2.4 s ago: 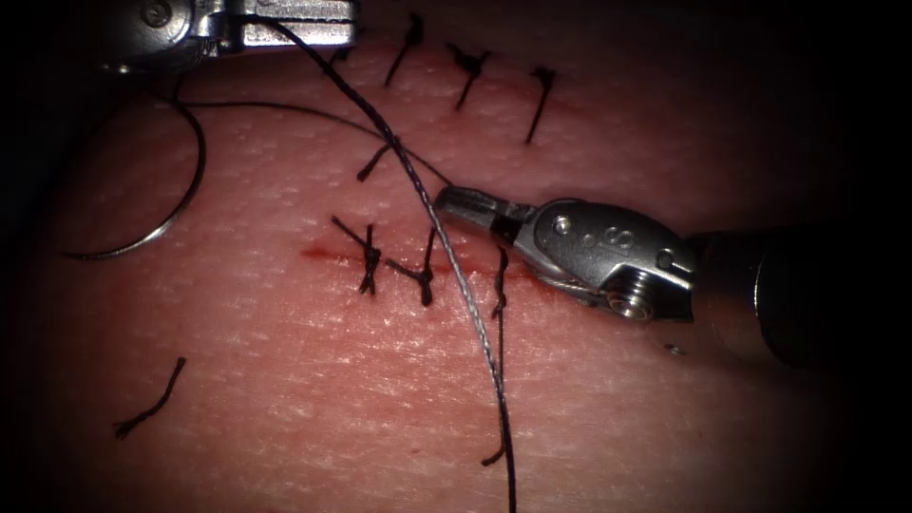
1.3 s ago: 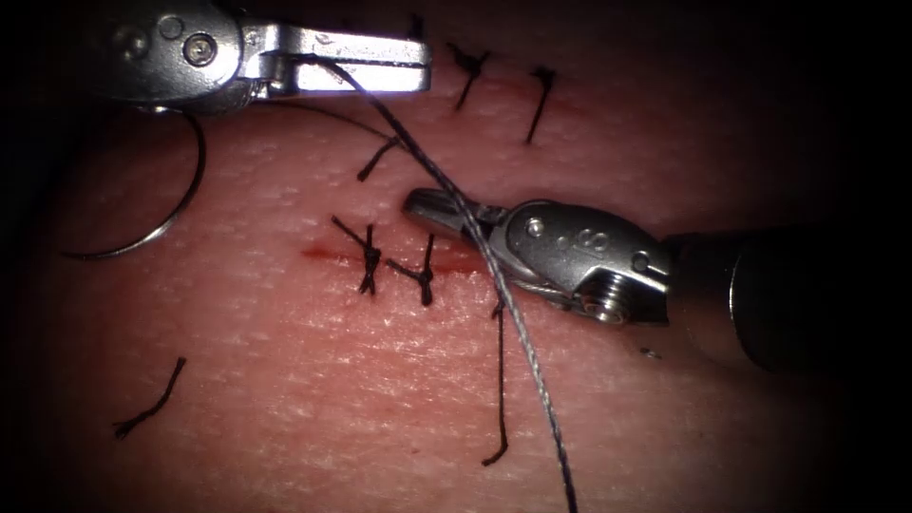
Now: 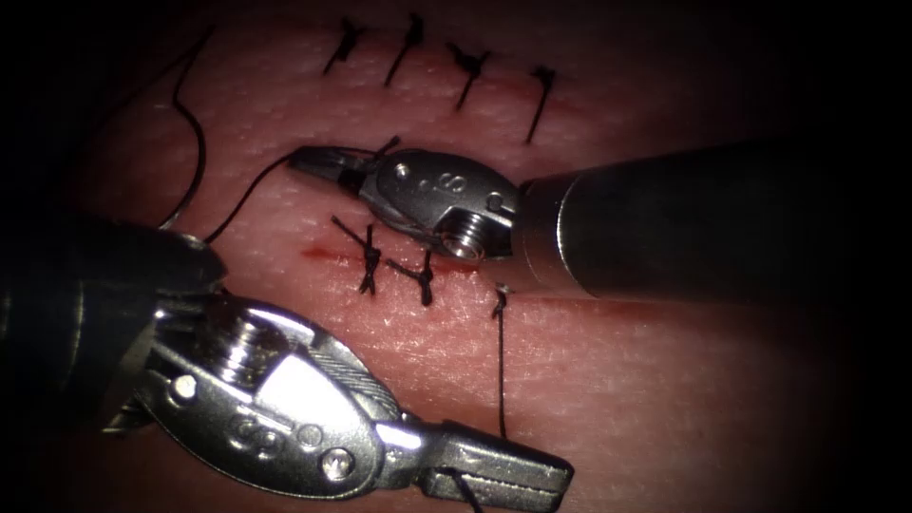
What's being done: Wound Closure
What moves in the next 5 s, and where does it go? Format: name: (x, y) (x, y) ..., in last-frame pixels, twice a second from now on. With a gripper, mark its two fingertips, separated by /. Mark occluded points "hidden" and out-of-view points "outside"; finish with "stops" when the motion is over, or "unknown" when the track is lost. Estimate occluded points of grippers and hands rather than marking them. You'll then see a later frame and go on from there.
black suture thread: (356, 278) (349, 278) (349, 271) (372, 266) (395, 261) (416, 258) (430, 264) (440, 246) (435, 254) (420, 258) (401, 265)
left gripper: (573, 472)/(563, 500) (593, 511)/(581, 511) (567, 511)/(556, 511) (519, 424)/(509, 431) (470, 336)/(463, 349) (432, 255)/(426, 274) (432, 205)/(426, 224) (401, 181)/(395, 201) (381, 165)/(375, 186) (375, 140)/(367, 162) (362, 141)/(355, 163)
right gripper: (294, 152)/(289, 162) (239, 152)/(235, 165) (198, 105)/(195, 118) (228, 89)/(226, 103) (258, 72)/(257, 87) (289, 70)/(290, 85) (325, 125)/(329, 140) (413, 228)/(424, 243) (453, 304)/(470, 317) (475, 331)/(496, 345) (445, 334)/(503, 372)

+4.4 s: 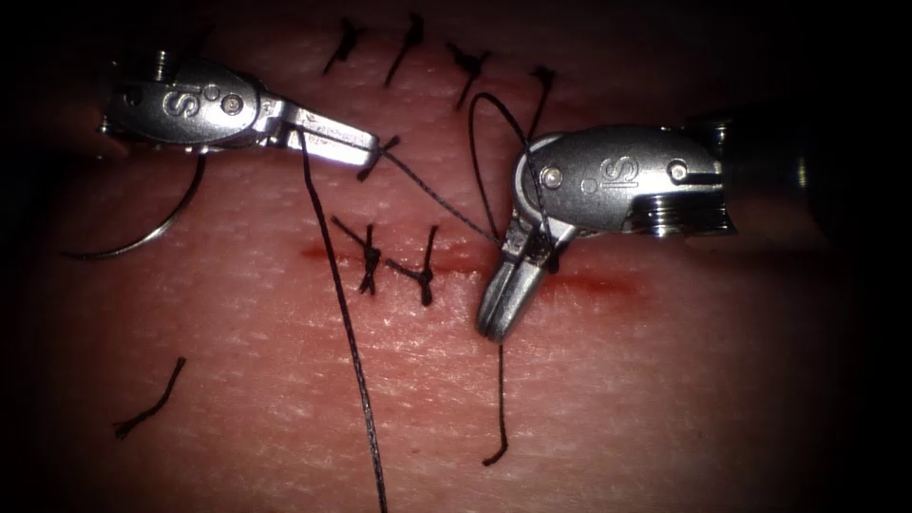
black suture thread: (425, 256) (402, 264) (399, 271) (390, 285) (388, 296) (362, 305) (363, 311) (359, 309) (360, 306) (386, 306) (431, 331)
left gripper: (378, 140)/(370, 162) (362, 140)/(355, 161) (362, 147)/(355, 171) (359, 157)/(352, 180) (359, 164)/(352, 187) (351, 167)/(343, 191) (351, 165)/(343, 190) (342, 176)/(336, 201) (334, 194)/(328, 218) (330, 266)/(323, 289) (289, 471)/(278, 475)
right gripper: (482, 331)/(496, 339) (450, 335)/(499, 366) (426, 332)/(519, 393) (443, 379)/(532, 432) (433, 425)/(519, 476) (433, 459)/(514, 509) (437, 467)/(517, 511) (457, 464)/(501, 491) (475, 448)/(490, 460) (487, 383)/(502, 394) (492, 336)/(507, 348)

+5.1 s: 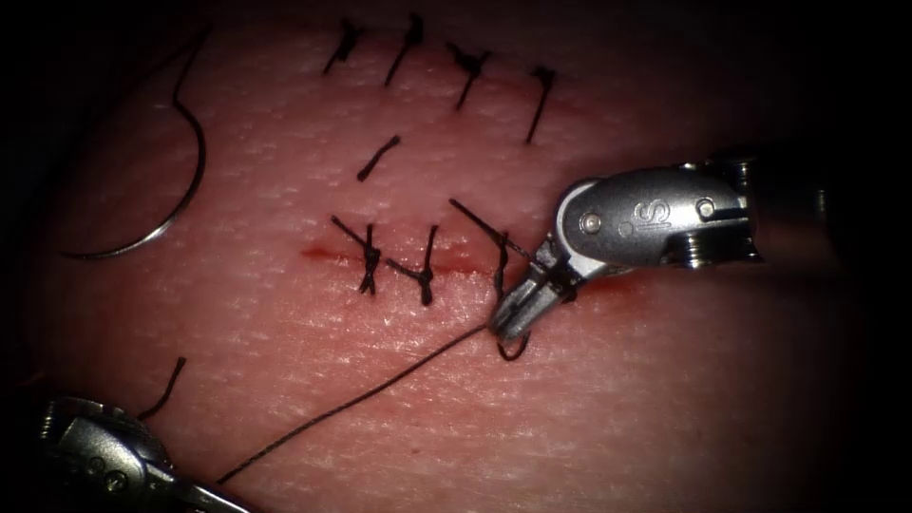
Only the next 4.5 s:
black suture thread: (439, 335) (477, 325) (480, 323) (478, 323) (468, 325) (458, 327) (465, 311) (467, 319) (472, 313) (475, 304)
right gripper: (493, 328)/(507, 339) (499, 294)/(510, 305) (501, 265)/(511, 276) (496, 238)/(506, 248) (482, 212)/(491, 223) (467, 186)/(476, 199) (482, 138)/(490, 151) (496, 151)/(503, 165) (507, 138)/(514, 151) (514, 124)/(521, 138)

